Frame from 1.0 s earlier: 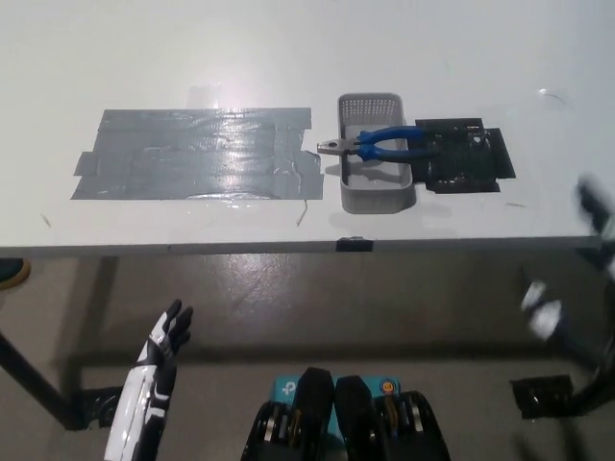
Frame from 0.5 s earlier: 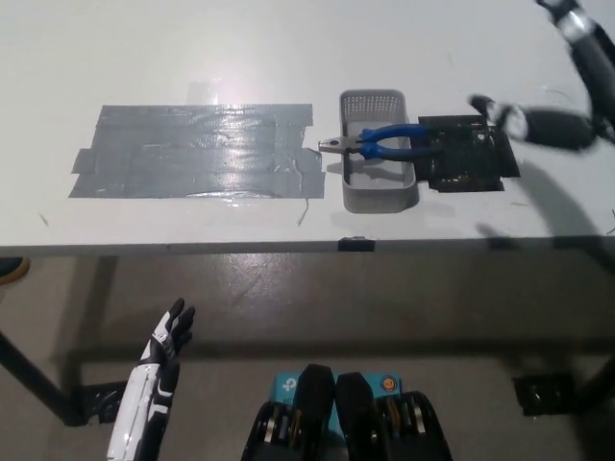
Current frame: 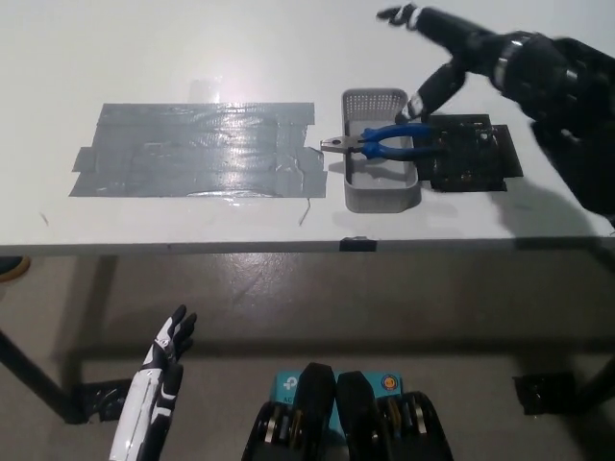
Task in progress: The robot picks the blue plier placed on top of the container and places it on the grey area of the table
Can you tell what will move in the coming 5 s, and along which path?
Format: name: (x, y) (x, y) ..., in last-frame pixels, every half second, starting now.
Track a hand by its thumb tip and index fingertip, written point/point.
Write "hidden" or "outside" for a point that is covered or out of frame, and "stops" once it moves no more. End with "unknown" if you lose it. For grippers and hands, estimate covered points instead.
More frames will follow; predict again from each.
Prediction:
blue-handled pliers: (382, 143) (382, 143) (382, 143) (382, 143) (382, 143) (382, 143) (381, 140) (383, 122) (376, 50) (338, 23) (202, 101)
left robot hand: (178, 365)/(184, 305) (181, 367)/(185, 307) (187, 369)/(188, 308) (186, 368)/(187, 305) (187, 369)/(187, 306) (188, 369)/(187, 306) (188, 370)/(187, 306) (187, 368)/(187, 304) (187, 371)/(186, 307) (190, 378)/(189, 316) (197, 376)/(198, 312)
right robot hand: (398, 121)/(378, 15) (376, 146)/(351, 68) (381, 175)/(358, 101) (386, 184)/(366, 112) (384, 185)/(363, 116) (380, 183)/(363, 116) (370, 173)/(368, 122) (377, 151)/(371, 100) (372, 79)/(351, 5) (332, 58)/(318, 2) (202, 134)/(183, 75)

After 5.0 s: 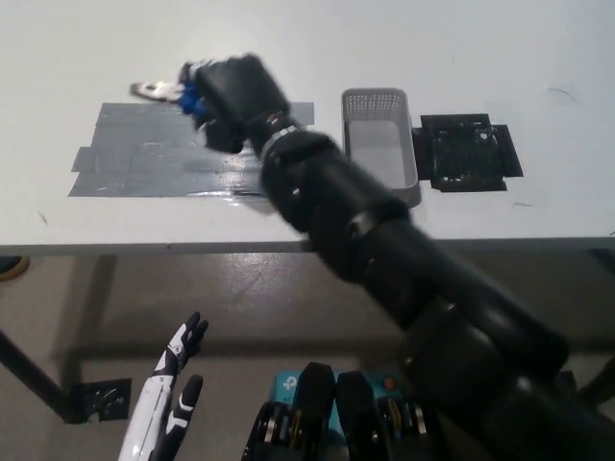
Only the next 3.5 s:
blue-handled pliers: (202, 101) (217, 158) (254, 177) (268, 185) stops
left robot hand: (197, 376)/(198, 312) (216, 376)/(215, 310) (223, 381)/(221, 312) (223, 385)/(220, 317) (219, 382)/(216, 315) (221, 376)/(218, 311) (214, 369)/(211, 308) (185, 362)/(184, 301)
right robot hand: (202, 134)/(183, 75) (212, 186)/(201, 134) (230, 211)/(215, 139) (210, 148)/(199, 56) (234, 66)/(251, 0) (370, 89)/(406, 0) (464, 261)/(496, 144) (426, 388)/(480, 275)

